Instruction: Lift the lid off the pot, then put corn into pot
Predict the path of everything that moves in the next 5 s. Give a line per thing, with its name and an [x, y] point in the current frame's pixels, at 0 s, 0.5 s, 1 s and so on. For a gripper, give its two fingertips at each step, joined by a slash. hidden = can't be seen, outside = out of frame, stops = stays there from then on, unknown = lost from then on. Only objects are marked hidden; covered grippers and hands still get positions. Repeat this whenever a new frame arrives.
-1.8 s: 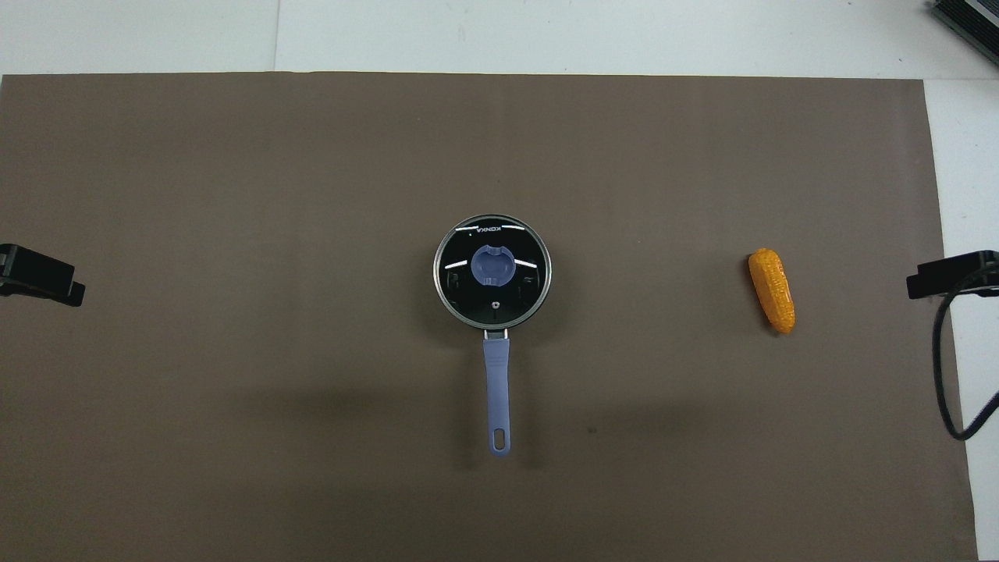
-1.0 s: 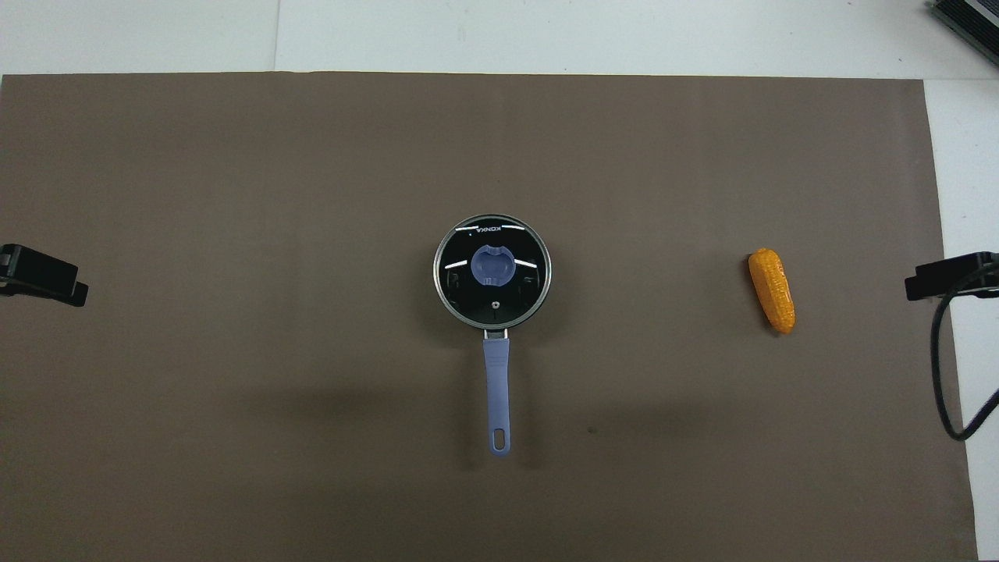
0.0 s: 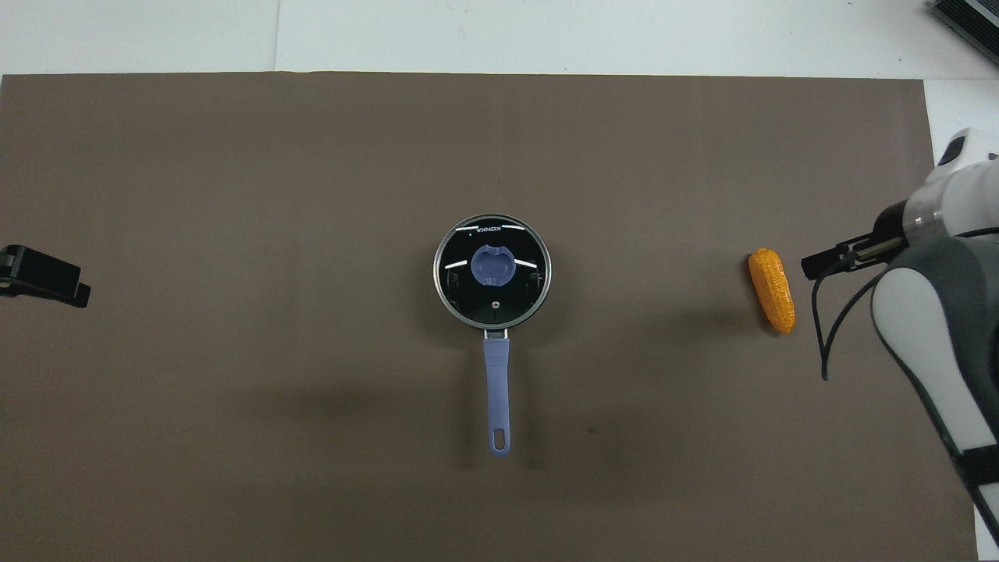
yellow corn cob: [771, 290] [771, 290] [771, 290] [771, 290] [773, 285] [793, 277] [845, 286] [907, 311] stops
robot's left gripper: [77, 296]/outside [182, 291]/[102, 280] [294, 294]/[220, 276] [386, 298]/[320, 274] [470, 294]/[411, 266] [513, 285]/[455, 260] [517, 278]/[460, 256] [518, 277]/[462, 255] [518, 278]/[462, 256] [512, 274]/[474, 259] [512, 273]/[473, 260]
robot's right gripper: [874, 248]/[810, 268] [818, 248]/[768, 274] [792, 262]/[746, 286] [785, 272]/[755, 289] [785, 263]/[766, 271] [818, 261]/[796, 268] [879, 282]/[853, 289] [918, 297]/[890, 304] stops

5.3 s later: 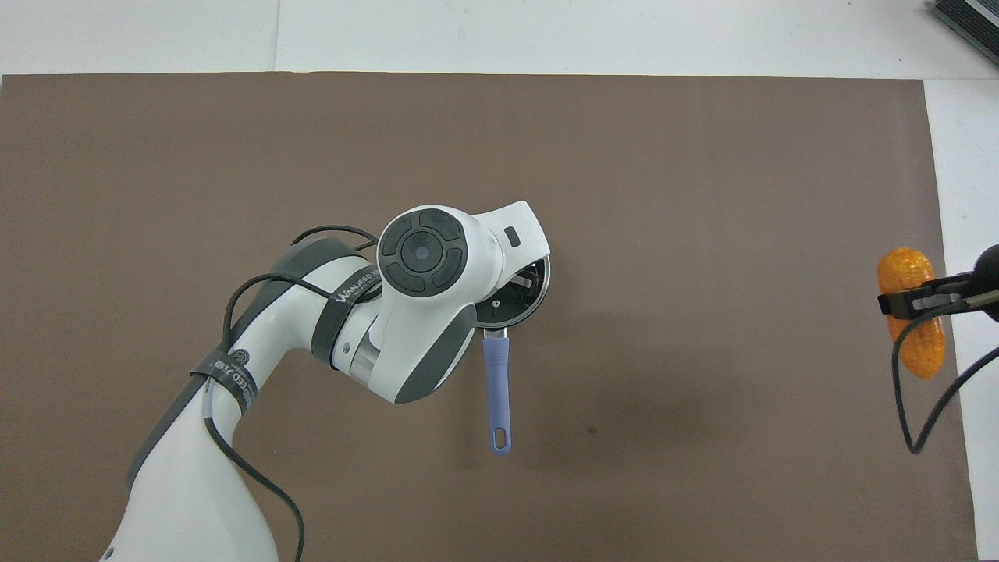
glass lid with blue knob: [492, 270] [454, 250] [360, 220] [285, 215] [206, 266] [186, 311] [183, 326] stops
yellow corn cob: [912, 312] [875, 296] [730, 274] [604, 257] [498, 261] [495, 272] stops
robot's left gripper: [514, 269]/[474, 257] [466, 245]/[421, 236] [350, 203]/[306, 204] [266, 216]/[223, 216] [217, 263]/[176, 262] [192, 307]/[154, 304] [191, 323]/[145, 318] [206, 294]/[151, 292] [203, 279]/[139, 277] [150, 282]/[75, 278] [87, 299]/outside
robot's right gripper: [921, 289]/[892, 296] [871, 280]/[842, 287] [695, 250]/[669, 253] [559, 236]/[534, 237] [504, 245]/[482, 248] [503, 254]/[481, 256] [514, 252]/[469, 258] [535, 231]/[474, 237] [653, 194]/[582, 195] [817, 200]/[732, 192] [964, 252]/[866, 247]

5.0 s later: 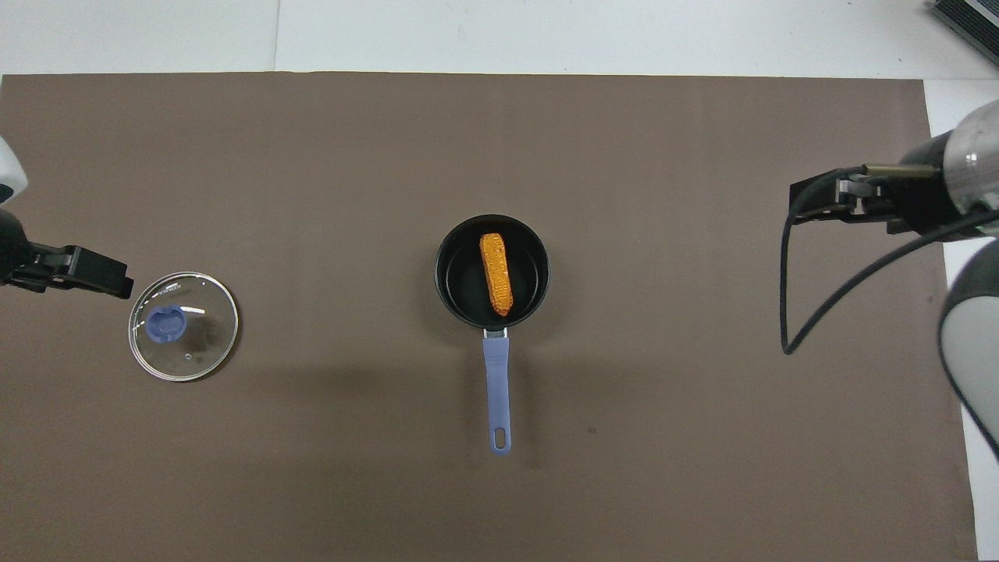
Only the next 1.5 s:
robot's right gripper: [974, 257]/[876, 251] [962, 281]/[868, 274] [970, 294]/[876, 288] outside/[929, 291]

